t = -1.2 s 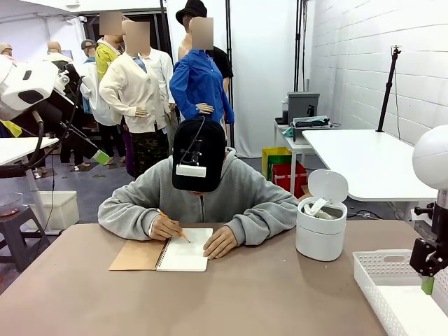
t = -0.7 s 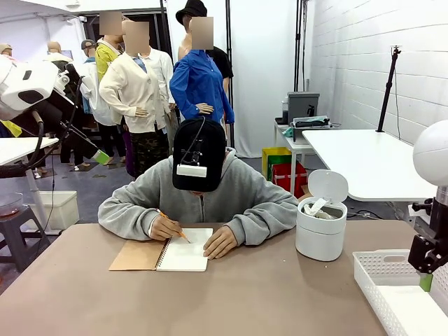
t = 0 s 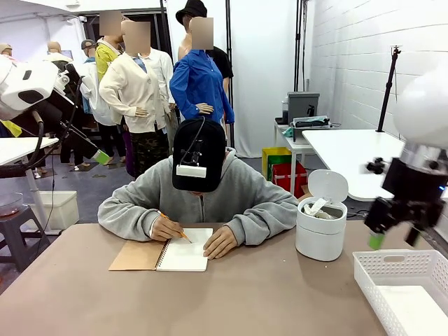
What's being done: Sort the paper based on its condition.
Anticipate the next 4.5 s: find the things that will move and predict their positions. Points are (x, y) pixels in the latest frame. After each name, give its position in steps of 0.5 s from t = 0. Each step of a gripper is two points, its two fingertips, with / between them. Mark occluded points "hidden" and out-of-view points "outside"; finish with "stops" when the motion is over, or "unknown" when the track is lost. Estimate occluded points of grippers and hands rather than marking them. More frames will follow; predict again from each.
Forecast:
robot's right gripper: (411, 247)/(375, 249) (327, 197)/(302, 203) (267, 153)/(246, 158) (249, 135)/(231, 139) (249, 129)/(231, 136) (254, 130)/(236, 140) stops

